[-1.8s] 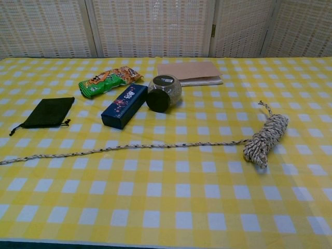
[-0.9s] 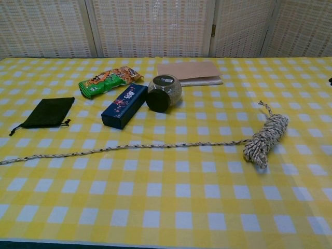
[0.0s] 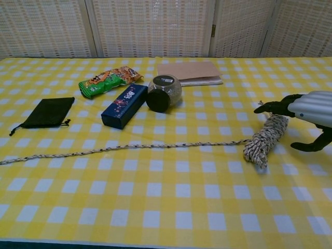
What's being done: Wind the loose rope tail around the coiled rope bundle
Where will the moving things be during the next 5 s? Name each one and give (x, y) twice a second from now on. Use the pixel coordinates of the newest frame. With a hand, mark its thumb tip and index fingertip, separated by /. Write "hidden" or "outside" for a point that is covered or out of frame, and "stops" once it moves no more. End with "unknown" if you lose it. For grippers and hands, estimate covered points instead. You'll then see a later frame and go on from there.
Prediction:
speckled coiled rope bundle: (262, 140) (262, 140) (266, 142) (265, 119) (258, 102) (254, 105) (255, 108) (255, 110) (255, 113) (253, 109) (238, 101)
left robot hand: outside outside outside (0, 120)/(4, 75) (31, 143)/(47, 122) (38, 155)/(46, 142) (46, 157)/(52, 148) (52, 158)/(54, 152) (52, 157)/(52, 153) (51, 147)/(48, 143) (51, 115)/(47, 111)
right robot hand: (290, 145)/(254, 112) (280, 146)/(257, 130) (281, 145)/(270, 133) (279, 125)/(270, 110) (272, 110)/(264, 94) (268, 113)/(260, 96) (269, 116)/(261, 99) (269, 119)/(261, 102) (269, 121)/(260, 104) (267, 118)/(259, 101) (254, 114)/(245, 92)

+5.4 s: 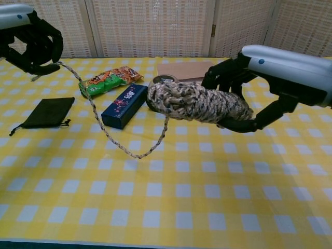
speckled coiled rope bundle: (195, 103) (139, 107) (129, 77) (159, 42) (171, 32) (165, 46) (149, 76) (127, 100) (125, 83) (142, 47) (150, 27)
left robot hand: (60, 67)/(55, 62) (106, 36)/(101, 30) (111, 44)/(105, 36) (67, 71)/(61, 65) (47, 94)/(42, 89) (45, 88)/(41, 84) (60, 61)/(55, 56) (87, 34)/(81, 29) (94, 38)/(89, 32) (71, 62)/(64, 56) (51, 86)/(44, 81)
right robot hand: (217, 122)/(204, 92) (162, 126)/(151, 97) (132, 95)/(137, 74) (156, 59)/(169, 40) (165, 44)/(179, 24) (166, 64)/(172, 36) (162, 102)/(159, 69) (141, 120)/(141, 90) (132, 101)/(140, 79) (139, 65)/(155, 49) (145, 41)/(161, 24)

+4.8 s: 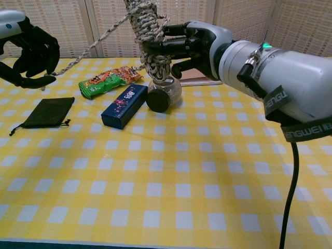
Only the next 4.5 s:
speckled coiled rope bundle: (148, 30) (151, 26) (142, 46) (120, 95) (110, 106) (115, 96) (125, 71) (125, 50) (128, 38) (141, 30)
left robot hand: (56, 78)/(49, 74) (52, 93)/(47, 88) (65, 87)/(60, 83) (81, 62)/(76, 57) (99, 46)/(96, 40) (99, 50)/(96, 47) (87, 52)/(84, 47) (83, 56)/(78, 51) (78, 59)/(78, 48) (71, 64)/(95, 27)
right robot hand: (142, 46)/(160, 31) (149, 41)/(162, 17) (151, 64)/(155, 31) (146, 111)/(136, 78) (130, 123)/(124, 94) (125, 113)/(127, 90) (129, 89)/(139, 70) (128, 71)/(142, 51) (130, 60)/(144, 40) (145, 53)/(156, 31)

